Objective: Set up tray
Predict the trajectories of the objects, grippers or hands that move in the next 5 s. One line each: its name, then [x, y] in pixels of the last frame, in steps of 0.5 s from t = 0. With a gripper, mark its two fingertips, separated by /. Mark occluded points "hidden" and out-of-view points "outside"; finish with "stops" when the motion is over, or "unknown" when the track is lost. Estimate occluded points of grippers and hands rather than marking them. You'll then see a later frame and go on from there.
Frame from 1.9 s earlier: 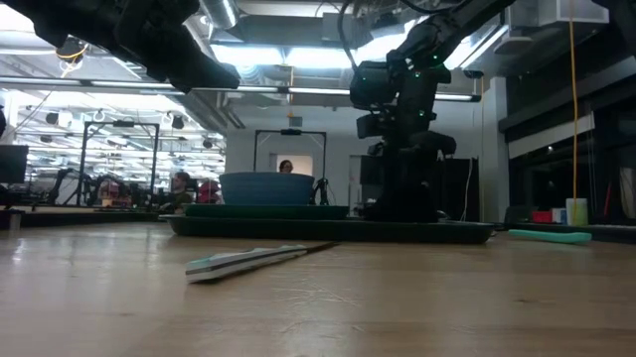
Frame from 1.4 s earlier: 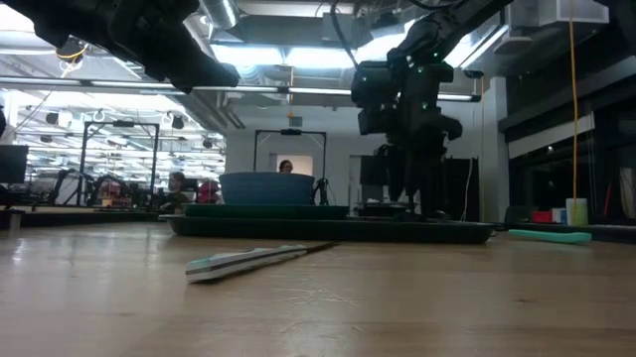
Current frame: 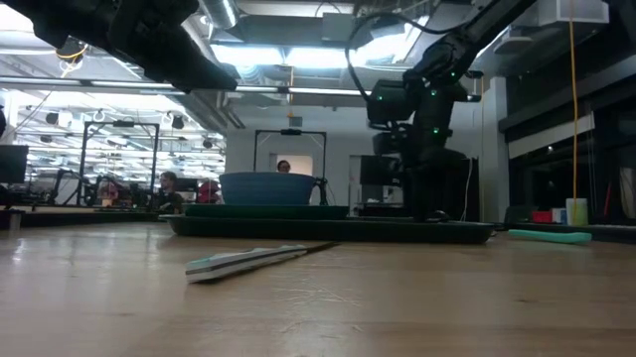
robot's left gripper: [235, 85]/[235, 85] [235, 85]/[235, 85] [236, 87]/[236, 87] [234, 86]/[234, 86] [234, 85]/[234, 85] [235, 84]/[235, 84] [240, 75]/[240, 75] [245, 60]/[245, 60] stops
robot's right gripper: [413, 218]/[406, 217] [428, 217]/[420, 219] [419, 150]/[416, 152] [441, 114]/[440, 114] [476, 135]/[476, 135] [526, 129]/[526, 130] outside outside outside outside outside

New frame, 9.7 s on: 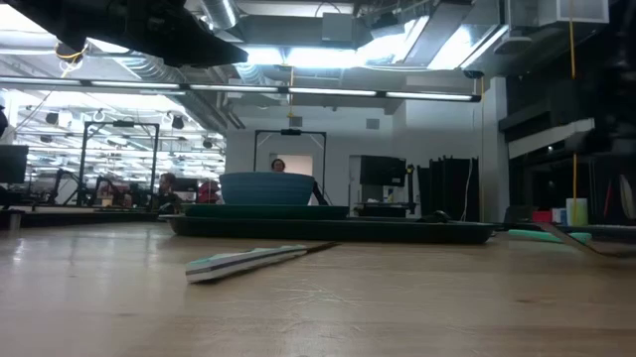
metal fork: [606, 249] [553, 158] [489, 138] [429, 136] [395, 138] [379, 139] [387, 139] [392, 139] [388, 169] [383, 195] [383, 206]
robot's left gripper: [247, 56]/[246, 56] [247, 57]/[247, 57] [248, 60]/[248, 60] [246, 83]/[246, 83] [229, 96]/[229, 96] [202, 81]/[202, 80] [195, 70]/[195, 70] [194, 63]/[194, 63] [194, 64]/[194, 64] [195, 72]/[195, 71] [195, 72]/[195, 71]
robot's right gripper: outside [547, 156]/[547, 156] [465, 128]/[465, 128] [391, 111]/[391, 111] [364, 128]/[364, 128] [366, 129]/[366, 129] [386, 127]/[386, 127] [383, 128]/[383, 128] [380, 170]/[380, 170] [383, 196]/[383, 196] [387, 209]/[388, 209]

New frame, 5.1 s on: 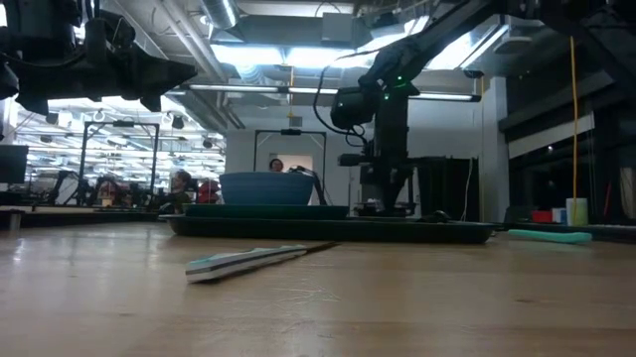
robot's left gripper: [195, 72]/[195, 71] [195, 72]/[195, 71] [195, 72]/[195, 71] [195, 72]/[195, 71] [195, 71]/[195, 71] [195, 72]/[195, 71] [195, 72]/[195, 71] [195, 72]/[195, 71] [196, 75]/[196, 75] [196, 88]/[196, 88] [196, 88]/[196, 88]
robot's right gripper: [387, 211]/[387, 211] [387, 216]/[387, 216] [390, 219]/[390, 219] [387, 225]/[388, 225] [386, 225]/[390, 225] [388, 225]/[389, 225] [388, 226]/[390, 226] [382, 221]/[392, 222] [398, 198]/[407, 198] [411, 168]/[418, 168] [465, 159]/[473, 160]

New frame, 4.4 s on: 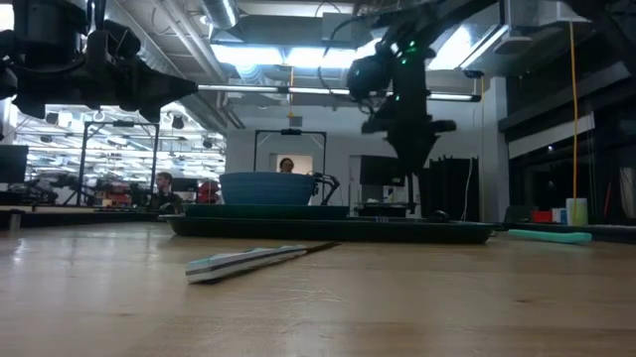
teal-handled spoon: [532, 234] [532, 234] [532, 234] [532, 234] [532, 234] [532, 234] [532, 234] [532, 234] [531, 234] [527, 231] [517, 211]
robot's right gripper: [408, 176]/[416, 175] [450, 161]/[458, 162] [512, 171]/[520, 172] [524, 188]/[532, 188] [510, 190]/[525, 189] [509, 216]/[522, 212] [513, 238]/[526, 234] [504, 241]/[516, 236] [506, 243]/[516, 239] [503, 241]/[507, 240] [493, 215]/[496, 215]

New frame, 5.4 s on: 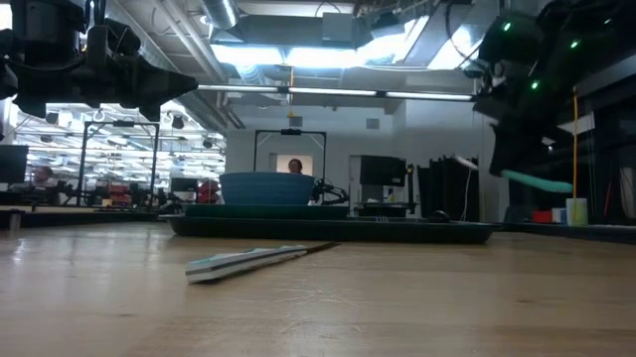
teal-handled spoon: [516, 176] [510, 150] [494, 148] [444, 131] [395, 115] [375, 126] [376, 156] [377, 190] [375, 206] [375, 212] [376, 213]
robot's right gripper: [492, 176]/[496, 177] [487, 145]/[490, 147] [469, 141]/[472, 143] [415, 97]/[418, 99] [371, 101]/[376, 102] [368, 131]/[373, 132] [369, 149]/[374, 150] [363, 201]/[369, 202] [367, 205]/[372, 206] [366, 214]/[372, 215] [366, 215]/[372, 216]

